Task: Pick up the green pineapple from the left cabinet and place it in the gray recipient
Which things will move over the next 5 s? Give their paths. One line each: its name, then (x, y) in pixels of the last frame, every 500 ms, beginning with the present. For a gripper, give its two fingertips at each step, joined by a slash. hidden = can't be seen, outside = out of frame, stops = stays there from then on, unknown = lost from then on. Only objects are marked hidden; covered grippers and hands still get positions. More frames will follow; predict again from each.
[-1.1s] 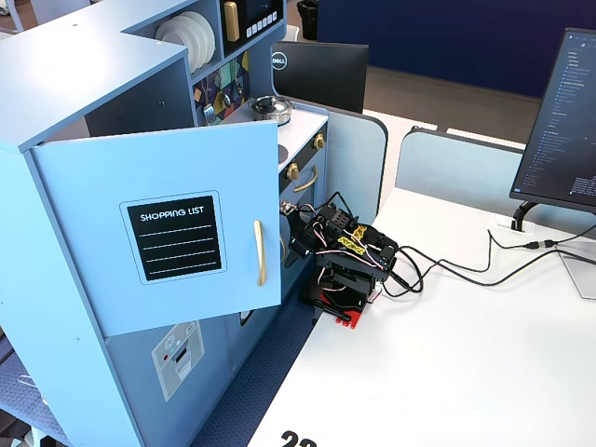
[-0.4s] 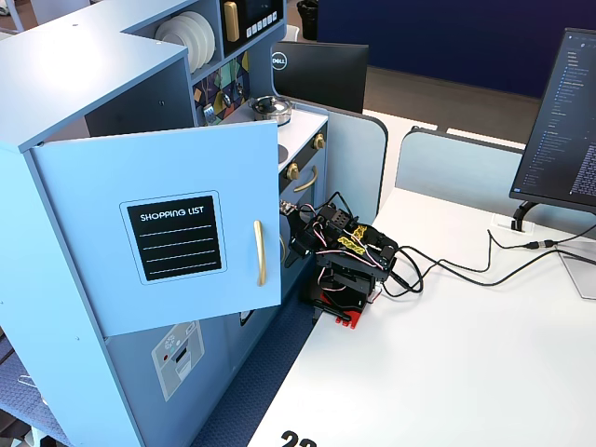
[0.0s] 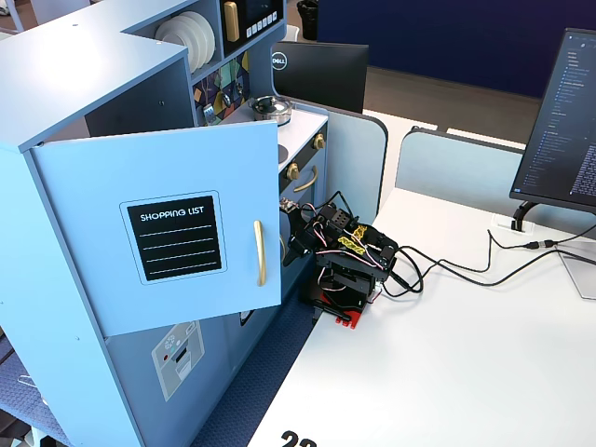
black robot gripper: (284, 265)/(282, 263) (278, 262)/(276, 258) (265, 256)/(261, 248) (250, 244)/(248, 222) (237, 251)/(233, 224) (221, 246)/(217, 220) (209, 244)/(206, 219) (199, 243)/(197, 221) (192, 243)/(189, 228) (191, 238)/(190, 226) (215, 216)/(215, 205)

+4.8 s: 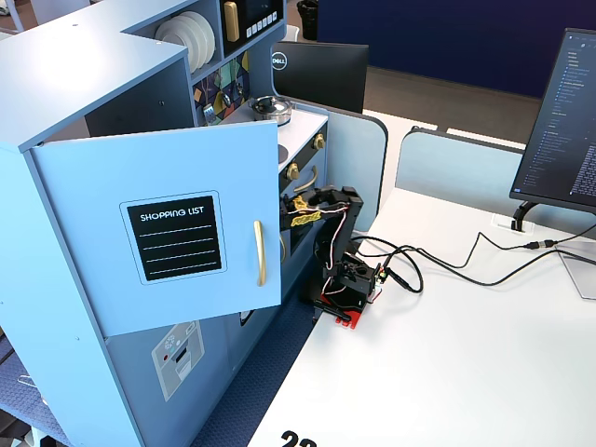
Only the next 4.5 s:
black robot gripper: (197, 228)/(197, 217) (241, 198)/(242, 187) (242, 155)/(244, 145) (238, 153)/(238, 140) (233, 161)/(229, 146) (228, 169)/(221, 152) (243, 185)/(234, 169) (257, 203)/(248, 189) (269, 231)/(263, 222) (282, 259)/(278, 254)

